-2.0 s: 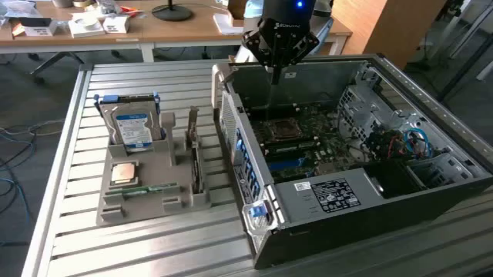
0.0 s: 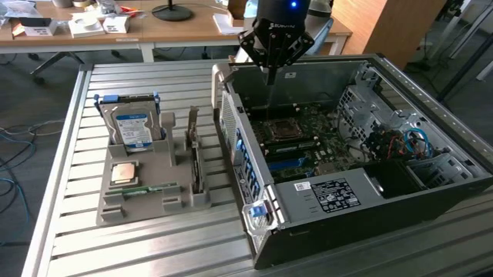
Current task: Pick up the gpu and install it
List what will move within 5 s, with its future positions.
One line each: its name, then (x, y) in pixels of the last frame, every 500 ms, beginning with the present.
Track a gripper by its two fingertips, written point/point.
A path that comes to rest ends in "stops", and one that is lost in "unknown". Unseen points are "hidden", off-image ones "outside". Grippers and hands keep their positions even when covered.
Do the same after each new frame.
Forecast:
gripper: (267, 82)/(267, 82) (264, 83)/(264, 83) (259, 83)/(259, 83) (254, 84)/(254, 84) (249, 85)/(249, 85) (244, 86)/(244, 86) (239, 87)/(238, 87) (233, 87)/(232, 88) (227, 88)/(226, 88) (220, 89)/(220, 89) (214, 90)/(213, 90)

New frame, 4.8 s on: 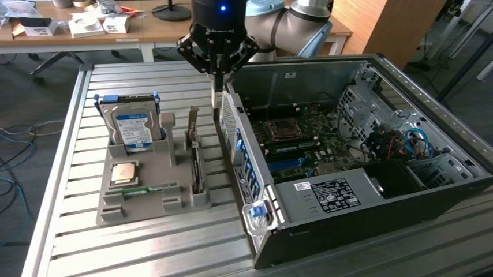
gripper: (216, 90)/(216, 90) (210, 91)/(210, 91) (204, 92)/(204, 92) (199, 93)/(199, 93) (194, 94)/(194, 94) (190, 94)/(189, 94) (189, 94)/(189, 94) (189, 94)/(189, 94) (190, 95)/(189, 96) stops

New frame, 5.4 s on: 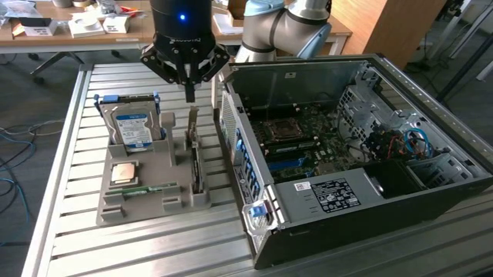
gripper: (191, 101)/(190, 101) (191, 103)/(191, 103) (191, 106)/(191, 106) (191, 109)/(191, 109) (192, 112)/(191, 112) (192, 112)/(191, 112) (192, 112)/(191, 112) (192, 112)/(191, 112) (196, 112)/(187, 113) (201, 111)/(181, 113) (203, 111)/(179, 113)

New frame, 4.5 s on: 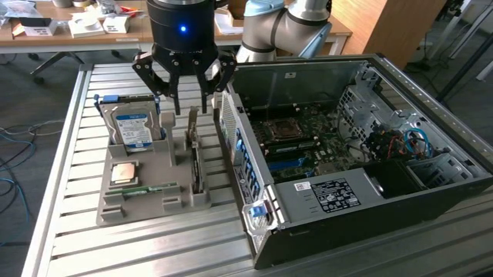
gripper: (201, 111)/(181, 113) (203, 111)/(179, 113) (203, 112)/(179, 113) (203, 114)/(180, 116) (203, 117)/(180, 119) (203, 120)/(180, 121) stops

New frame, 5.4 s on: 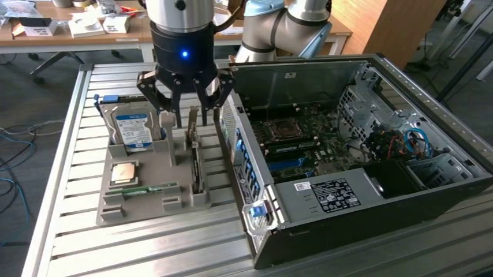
gripper: (204, 124)/(181, 126) (204, 126)/(181, 128) (204, 128)/(181, 130) (204, 129)/(182, 131) (204, 130)/(182, 132) (204, 131)/(182, 133) (204, 133)/(182, 135) (204, 136)/(182, 138) (204, 139)/(183, 141) stops

